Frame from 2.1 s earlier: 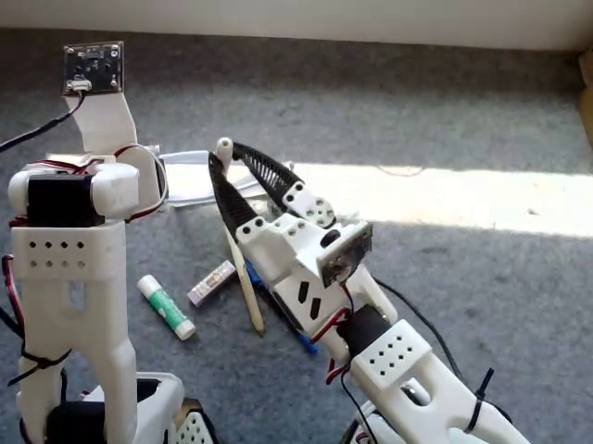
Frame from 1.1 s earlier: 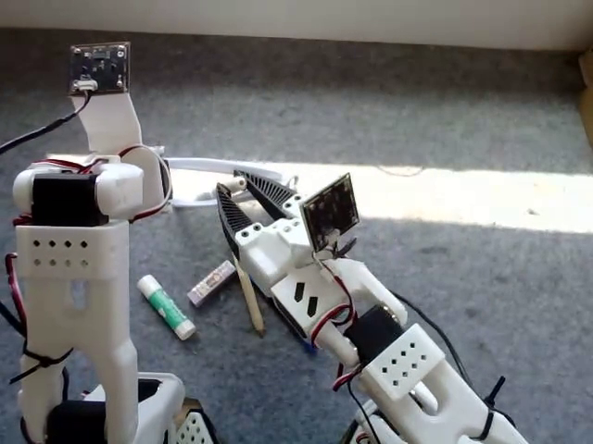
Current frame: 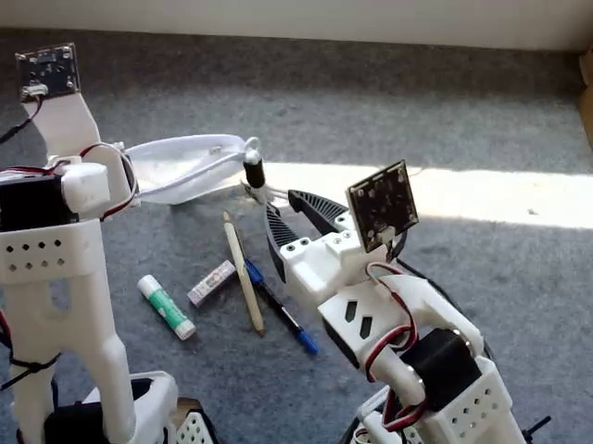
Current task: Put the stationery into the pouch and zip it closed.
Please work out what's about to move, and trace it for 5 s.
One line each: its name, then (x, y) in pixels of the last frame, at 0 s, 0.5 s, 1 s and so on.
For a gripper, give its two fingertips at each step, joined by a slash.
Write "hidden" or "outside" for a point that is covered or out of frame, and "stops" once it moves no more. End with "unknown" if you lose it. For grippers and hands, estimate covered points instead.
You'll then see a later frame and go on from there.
translucent white zipper pouch: (183, 169) (151, 165) (121, 165) (120, 166) (120, 167) (120, 167) (120, 167) (127, 168) (157, 172) (189, 184) (191, 187)
beige pen: (244, 274) (244, 274) (244, 274) (244, 274) (243, 274) (241, 274) (244, 267) (264, 232) (290, 204) (300, 209) (300, 193)
left gripper: (109, 179)/(117, 177) (81, 179)/(88, 176) (55, 181)/(61, 177) (53, 183)/(59, 178) (54, 184)/(60, 179) (54, 184)/(60, 179) (54, 184)/(60, 179) (59, 183)/(66, 179) (87, 182)/(94, 179) (114, 192)/(121, 190) (116, 195)/(123, 192)
right gripper: (267, 203)/(289, 191) (253, 215)/(272, 205) (241, 247)/(260, 237) (233, 257)/(254, 247) (231, 263)/(250, 253) (229, 263)/(246, 254) (233, 254)/(245, 248) (253, 217)/(266, 212) (279, 181)/(295, 175) (288, 187)/(304, 181) (289, 170)/(307, 165)

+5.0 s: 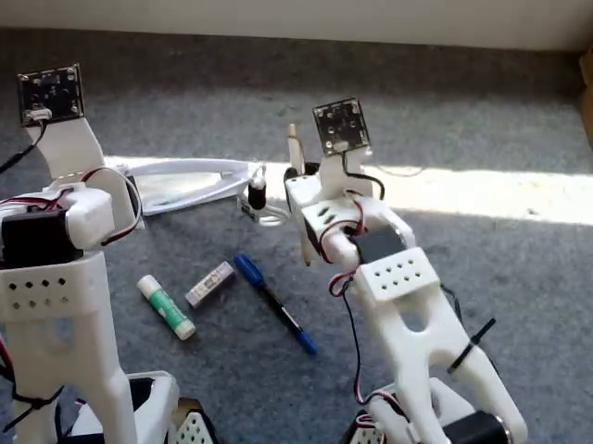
beige pen: (300, 193) (288, 193) (275, 193) (262, 192) (258, 176) (253, 160) (246, 156) (228, 150) (211, 150) (209, 154) (212, 147)
right gripper: (289, 170)/(307, 165) (276, 175)/(295, 170) (264, 181)/(283, 176) (251, 186)/(271, 181) (249, 168)/(271, 160) (248, 150)/(271, 139) (242, 151)/(269, 136) (224, 145)/(250, 131) (206, 143)/(229, 129) (205, 145)/(225, 132) (207, 139)/(228, 126)

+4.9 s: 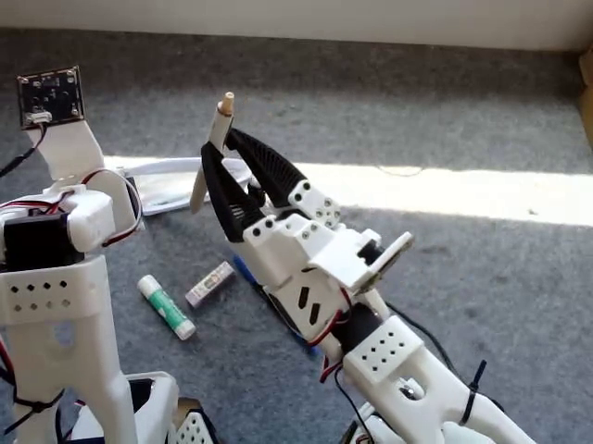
beige pen: (212, 152) (209, 130) (205, 126) (216, 118) (220, 136) (219, 149) (214, 169) (208, 189) (196, 196) (181, 195) (177, 196)
right gripper: (208, 143)/(229, 130) (204, 123)/(226, 110) (198, 117)/(221, 104) (209, 110)/(232, 98) (213, 128)/(235, 116) (215, 143)/(237, 131) (212, 166)/(236, 155) (210, 190)/(236, 179) (199, 198)/(225, 187) (185, 195)/(210, 183) (183, 196)/(207, 176)

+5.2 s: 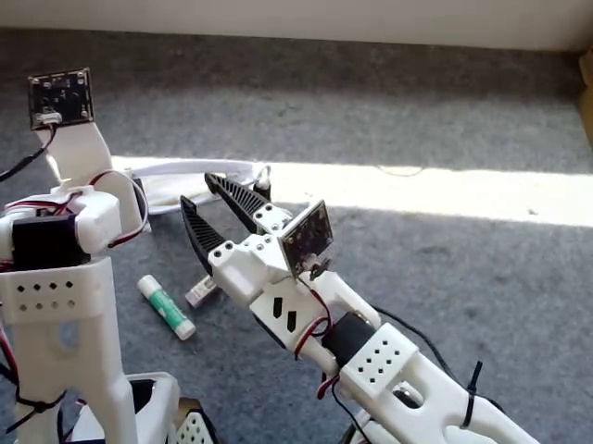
translucent white zipper pouch: (198, 187) (183, 184) (161, 178) (159, 177) (152, 176) stops
blue and black marker pen: hidden hidden (275, 303) (275, 303) (275, 304) (273, 306) (279, 313) (298, 307) (324, 284) (333, 276) (330, 273)
left gripper: (123, 197)/(131, 194) (109, 196)/(117, 193) (91, 196)/(98, 192) (89, 196)/(97, 192) (83, 196)/(91, 192) stops
right gripper: (183, 196)/(207, 174) (231, 216)/(253, 193) (255, 237)/(280, 219) (254, 271)/(276, 256) (251, 290)/(272, 275) (247, 297)/(269, 281) (256, 299)/(270, 289) (279, 288)/(290, 281) (308, 265)/(319, 260) (317, 259)/(330, 253) (309, 254)/(327, 245)

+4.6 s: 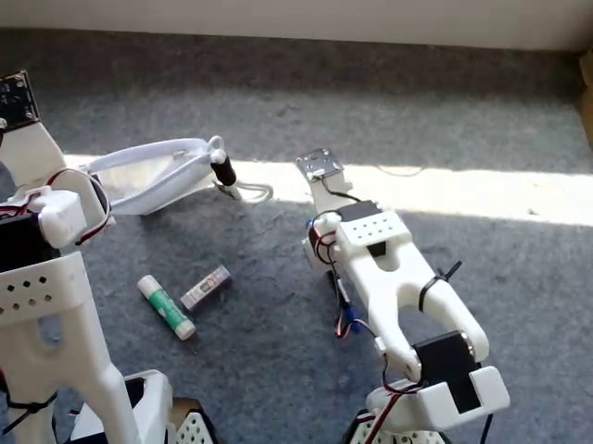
translucent white zipper pouch: (152, 176) (152, 176) (154, 177) (173, 180) (178, 181) (183, 182) (187, 183) (189, 184) (194, 185) stops
blue and black marker pen: (334, 276) (329, 273) hidden hidden hidden hidden (328, 274) (332, 265) (319, 238) (312, 215) (312, 194)
left gripper: (83, 196)/(91, 192) (83, 196)/(91, 192) (86, 196)/(94, 192) (102, 195)/(109, 191) (106, 195)/(113, 192) (110, 195)/(117, 192) (113, 195)/(120, 192) (116, 194)/(123, 192) (121, 194)/(129, 191) stops
right gripper: (318, 259)/(332, 253) (307, 253)/(325, 243) (305, 260)/(322, 251) (306, 259)/(321, 252) (306, 256)/(319, 249) (306, 253)/(317, 246) (306, 249)/(316, 242) (310, 237)/(322, 230) (298, 216)/(316, 208) (295, 200)/(318, 192) (299, 178)/(327, 173)

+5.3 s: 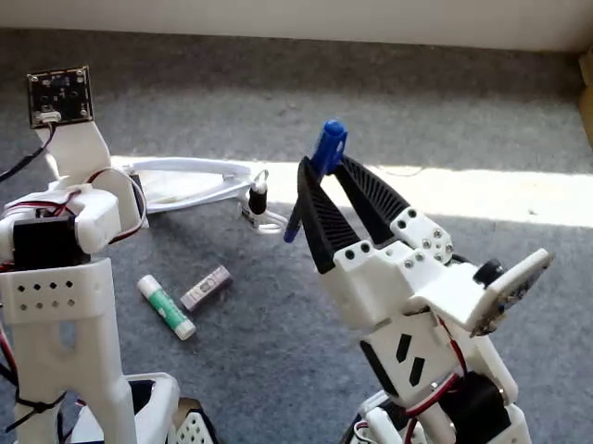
blue and black marker pen: (315, 179) (308, 157) (246, 148) (224, 140) (219, 135) (213, 132) (208, 131) (203, 130) (205, 145) (208, 178) (206, 193)
right gripper: (305, 158)/(337, 156) (302, 142)/(336, 140) (237, 131)/(268, 128) (213, 120)/(242, 116) (208, 114)/(236, 109) (202, 110)/(229, 105) (196, 108)/(222, 104) (191, 107)/(217, 103) (195, 128)/(220, 122) (203, 170)/(230, 163) (208, 188)/(235, 181)

